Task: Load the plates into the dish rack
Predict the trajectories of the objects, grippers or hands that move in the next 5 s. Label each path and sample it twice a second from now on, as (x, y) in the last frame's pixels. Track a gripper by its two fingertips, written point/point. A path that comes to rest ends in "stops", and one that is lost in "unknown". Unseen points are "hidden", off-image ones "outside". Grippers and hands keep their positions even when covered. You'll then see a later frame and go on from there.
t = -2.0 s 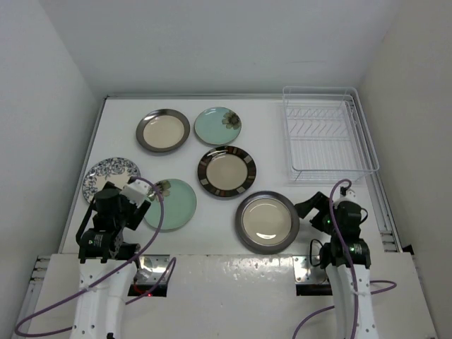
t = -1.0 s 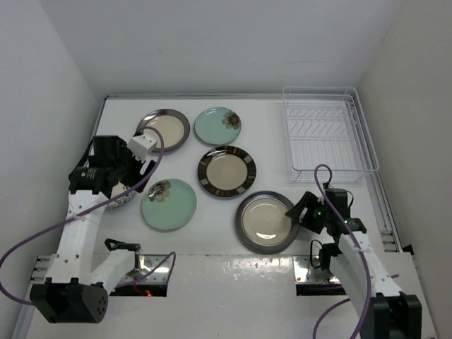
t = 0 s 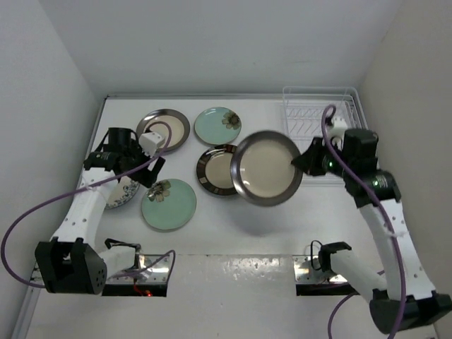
gray-rimmed cream plate: (266, 168) (313, 92) (309, 99) (301, 104) (298, 106) stops
green flower plate: (169, 204) (169, 204) (169, 204) (169, 204) (169, 204) (169, 204) (171, 206) (176, 202) (177, 176) (191, 164) (248, 116)
robot's left gripper: (137, 167)/(156, 180) (138, 152)/(157, 163) (139, 156)/(158, 167) (139, 164)/(157, 175) (149, 178)/(163, 188) (152, 181)/(166, 191) (160, 187)/(165, 193) (165, 182)/(165, 182) (170, 162)/(170, 162) (171, 148)/(173, 152) (140, 123)/(161, 136)
robot's right gripper: (294, 160)/(295, 160) (335, 87)/(336, 87) (328, 93)/(329, 93) (316, 94)/(317, 94) (309, 95)/(312, 95) (300, 102)/(315, 102) (302, 88)/(329, 88) (282, 113)/(308, 103) (205, 166)/(217, 152) (194, 158)/(194, 158) (265, 95)/(266, 94)

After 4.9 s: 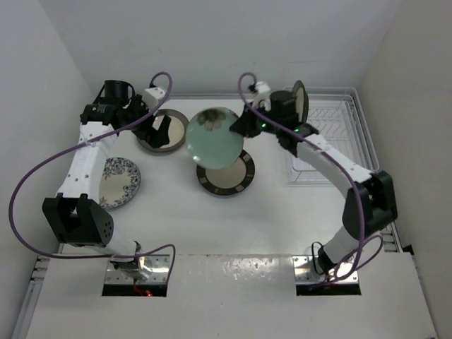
green flower plate: (215, 138) (338, 57) (326, 96) (322, 104) (322, 102) (322, 99) (321, 97) (316, 99) (307, 113) stops
robot's left gripper: (152, 126)/(169, 141) (133, 131)/(156, 142) (126, 145)/(148, 155) (122, 149)/(145, 159) (120, 151)/(143, 160) (119, 152)/(142, 160) (119, 153)/(142, 162) (119, 154)/(142, 162) (119, 154)/(142, 162) (119, 154)/(142, 162) (85, 182)/(109, 176)
robot's right gripper: (232, 126)/(233, 126) (359, 57)/(360, 58) (340, 99)/(341, 99) (338, 97)/(339, 97) (337, 97)/(338, 97) (340, 92)/(341, 92) (337, 93)/(338, 93) (331, 95)/(331, 95) (319, 107)/(320, 107) (315, 98)/(329, 97) (323, 76)/(352, 78)

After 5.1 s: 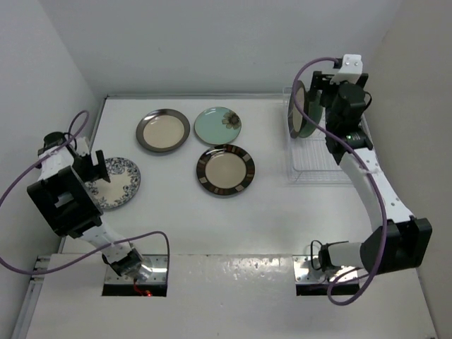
teal flower plate: (218, 126) (218, 126) (218, 126) (217, 125) (213, 120) (234, 89) (269, 61) (364, 77) (338, 107) (325, 109) (319, 112)
robot's left gripper: (85, 189)/(109, 181) (86, 191)/(108, 182) (99, 176)/(124, 177) (98, 179)/(122, 179) (96, 177)/(121, 178) (98, 177)/(122, 178) (101, 174)/(125, 174) stops
robot's right gripper: (317, 81)/(345, 82) (281, 104)/(307, 101) (232, 111)/(249, 115) (232, 124)/(242, 130) (234, 126)/(235, 127) (247, 109)/(247, 109) (300, 49)/(301, 49) (392, 61)/(393, 61) (358, 87)/(359, 87) (343, 89)/(343, 89) (334, 89)/(334, 89)

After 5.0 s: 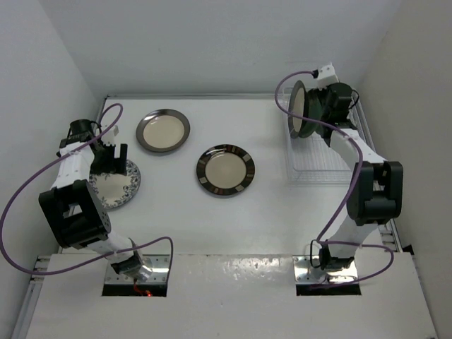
blue floral white plate: (112, 183) (112, 183) (112, 183) (112, 183) (112, 183) (112, 183) (112, 183) (112, 183) (114, 183) (127, 178) (157, 162)
robot's left gripper: (102, 173)/(126, 173) (102, 173)/(126, 174) (89, 179)/(114, 177) (81, 194)/(106, 189) (86, 206)/(109, 198) (86, 171)/(112, 170) (117, 161)/(139, 165) (97, 186)/(120, 183) (90, 207)/(107, 195) (106, 195)/(106, 195) (137, 150)/(137, 151)
robot's right gripper: (333, 89)/(334, 89) (326, 96)/(329, 95) (328, 88)/(350, 85) (311, 87)/(341, 81) (274, 113)/(300, 102) (245, 163)/(265, 164) (240, 168)/(256, 175) (240, 168)/(255, 174) (245, 169)/(262, 173) (248, 162)/(266, 164) (214, 146)/(229, 138)

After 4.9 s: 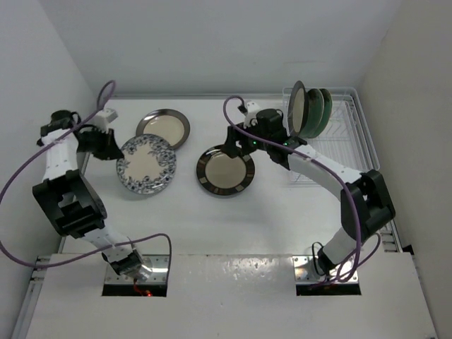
blue floral white plate: (146, 164) (172, 160) (176, 160) (243, 93) (363, 66) (350, 100) (336, 105) (329, 110) stops
robot's left gripper: (124, 155)/(124, 156) (153, 143)/(153, 143) (154, 142)/(155, 143) (118, 131)/(140, 135) (115, 138)/(138, 140) (115, 142)/(137, 144) (112, 142)/(135, 144) (111, 142)/(135, 144) (112, 143)/(135, 145) (159, 151)/(176, 163) (188, 167)/(199, 170)
robot's right gripper: (222, 149)/(238, 142) (201, 147)/(213, 138) (192, 153)/(193, 153) (246, 100)/(249, 99) (399, 65)/(404, 66) (355, 111)/(358, 112) (346, 108)/(349, 108) (337, 113)/(339, 113) (340, 99)/(362, 100) (313, 83)/(344, 79) (275, 138)/(301, 131)

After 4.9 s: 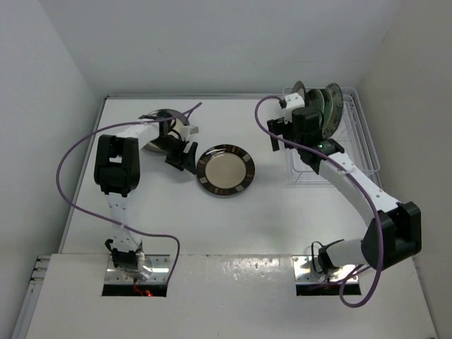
gray-rimmed cream plate: (163, 131) (163, 131) (163, 131) (163, 131) (166, 129) (183, 117) (201, 118) (206, 129) (231, 121) (262, 97) (285, 75)
robot's left gripper: (185, 170)/(197, 173) (178, 164)/(193, 168) (131, 159)/(149, 153) (135, 144)/(151, 136) (153, 135)/(154, 135) (145, 94)/(146, 94) (182, 109)/(183, 109) (185, 107)/(185, 107) (179, 103)/(189, 109) (147, 99)/(168, 102) (146, 107)/(167, 110)
robot's right gripper: (276, 137)/(301, 130) (280, 140)/(307, 133) (277, 142)/(304, 133) (281, 139)/(308, 130) (279, 130)/(306, 120) (253, 134)/(276, 121) (230, 128)/(250, 119) (227, 127)/(227, 126) (236, 129)/(237, 129) (292, 88)/(293, 87) (290, 79)/(291, 78)

